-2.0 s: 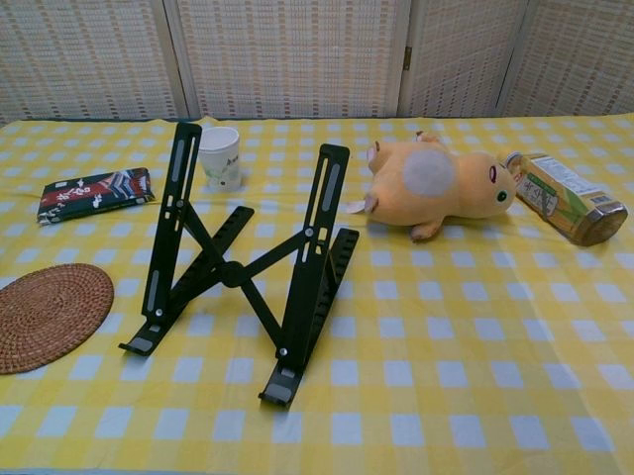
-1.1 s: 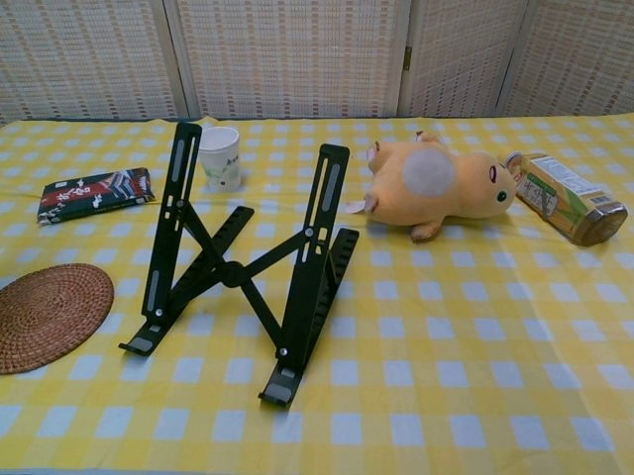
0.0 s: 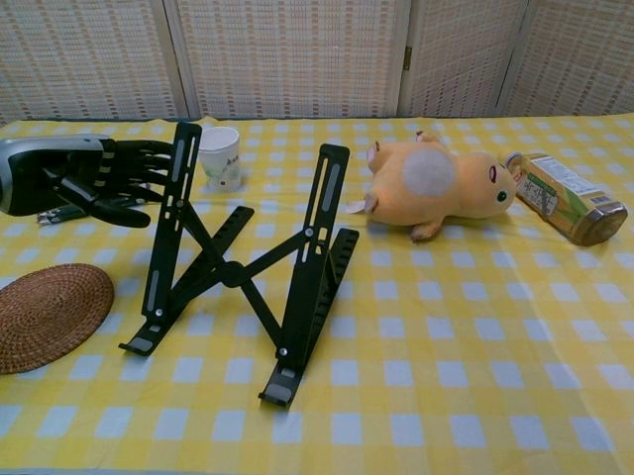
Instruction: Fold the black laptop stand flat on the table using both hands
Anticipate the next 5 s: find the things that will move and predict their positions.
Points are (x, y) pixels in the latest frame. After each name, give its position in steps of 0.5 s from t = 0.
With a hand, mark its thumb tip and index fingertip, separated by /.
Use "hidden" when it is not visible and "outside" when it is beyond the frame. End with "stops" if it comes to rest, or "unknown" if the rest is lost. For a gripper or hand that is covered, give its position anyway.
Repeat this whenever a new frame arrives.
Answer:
black laptop stand: (248, 266) (249, 268) (255, 280) (250, 285) (247, 287) (247, 287) (245, 288) stops
left robot hand: (149, 221)/(183, 151) (161, 234)/(206, 160) (126, 269)/(196, 169) (106, 288)/(182, 174) (100, 293)/(178, 174) (98, 290)/(177, 172) (95, 287)/(173, 171) (88, 288)/(168, 173) (74, 290)/(163, 172) (69, 296)/(162, 177) (69, 294)/(162, 176)
right robot hand: outside outside outside (605, 307)/(525, 155) (442, 333)/(362, 184) (362, 302)/(314, 182) (339, 305)/(300, 220) (330, 346)/(291, 250) (327, 374)/(290, 243) (314, 356)/(286, 226) (302, 382)/(267, 249)

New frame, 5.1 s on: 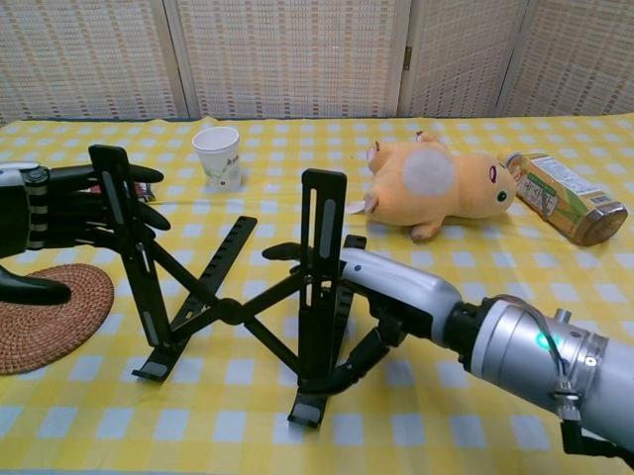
black laptop stand: (242, 291) (237, 288) (231, 282) (229, 286) (226, 295) (226, 295) (226, 294) (225, 293) (223, 296) (224, 292) (225, 290)
left robot hand: (69, 294)/(162, 176) (60, 300)/(157, 178) (59, 311)/(154, 189) (76, 342)/(153, 234) (117, 367)/(171, 285) (145, 343)/(182, 287) (149, 335)/(177, 291) (144, 334)/(170, 291) (144, 336)/(170, 294) (142, 334)/(167, 292) (142, 333)/(165, 291)
right robot hand: (300, 387)/(263, 253) (301, 348)/(266, 228) (312, 335)/(267, 215) (332, 341)/(274, 211) (335, 337)/(275, 203) (337, 335)/(280, 202) (343, 336)/(285, 205) (344, 341)/(289, 210) (357, 346)/(310, 222) (374, 389)/(323, 267) (394, 416)/(330, 294)

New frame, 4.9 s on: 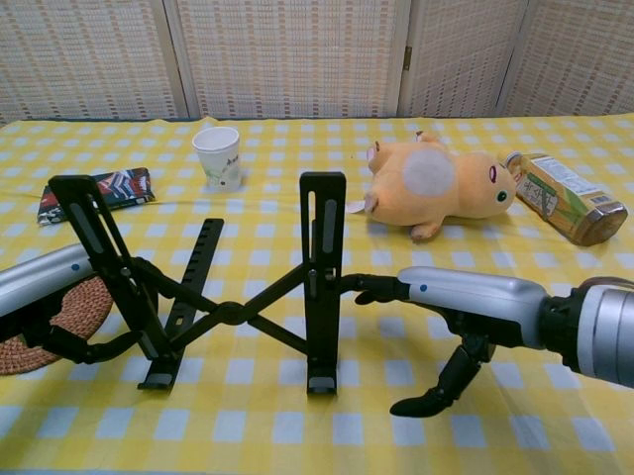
black laptop stand: (225, 290) (226, 289) (221, 296) (221, 297) (227, 283) (245, 280) (253, 297) stops
left robot hand: (142, 333)/(165, 291) (142, 333)/(164, 291) (140, 335)/(164, 291) (126, 321)/(163, 268) (96, 294)/(137, 227) (81, 263)/(125, 201) (100, 243)/(148, 179) (149, 251)/(205, 176) (171, 248)/(227, 174) (180, 253)/(233, 180) (185, 256)/(235, 181)
right robot hand: (391, 410)/(329, 290) (403, 443)/(334, 313) (408, 463)/(332, 326) (364, 383)/(313, 253) (321, 302)/(293, 186) (340, 221)/(322, 111) (380, 213)/(343, 97) (412, 277)/(340, 165) (412, 293)/(338, 188) (399, 300)/(329, 200) (377, 312)/(310, 219)

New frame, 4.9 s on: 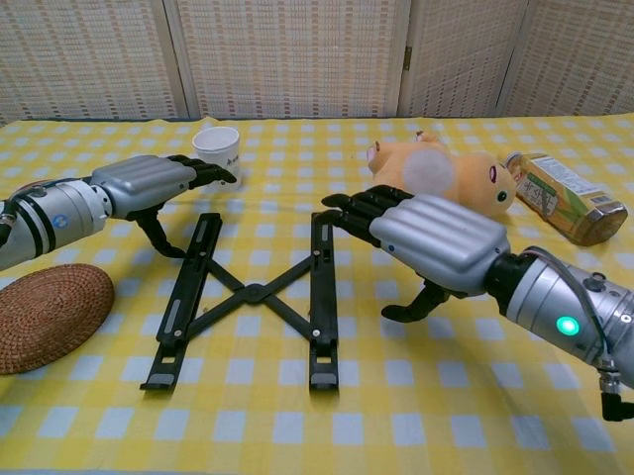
black laptop stand: (253, 297) (253, 297) (253, 297) (252, 297) (247, 298) (245, 300) (245, 310) (243, 317) stops
left robot hand: (185, 255)/(236, 181) (184, 257)/(234, 182) (183, 257)/(231, 181) (182, 259)/(231, 183) (181, 262)/(232, 187) (186, 266)/(237, 194) (198, 276)/(251, 201) (196, 272)/(249, 189) (153, 243)/(202, 152) (120, 234)/(164, 140) (110, 235)/(151, 142)
right robot hand: (382, 312)/(315, 219) (355, 313)/(291, 221) (340, 309)/(292, 248) (336, 313)/(290, 261) (329, 317)/(281, 270) (318, 319)/(270, 274) (303, 327)/(252, 280) (295, 335)/(229, 279) (293, 344)/(190, 289) (294, 334)/(180, 304) (295, 336)/(180, 316)

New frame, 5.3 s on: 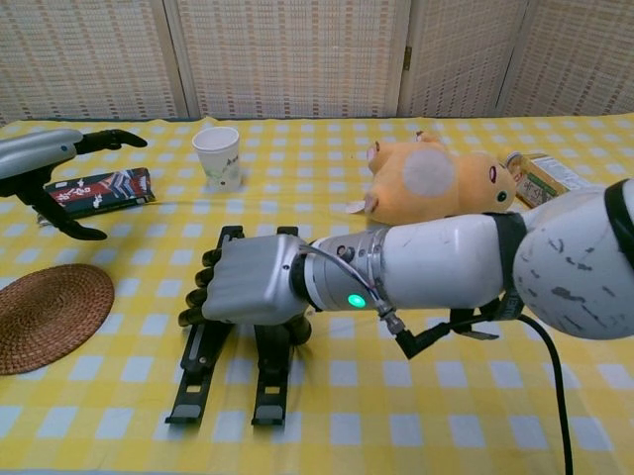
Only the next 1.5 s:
black laptop stand: (240, 320) (254, 317) (259, 311) (263, 318)
left robot hand: (106, 237)/(147, 143) (105, 236)/(145, 143) (89, 226)/(130, 131) (32, 207)/(71, 111)
right robot hand: (295, 339)/(181, 323) (286, 332)/(207, 315) (312, 298)/(212, 257) (395, 211)/(304, 120)

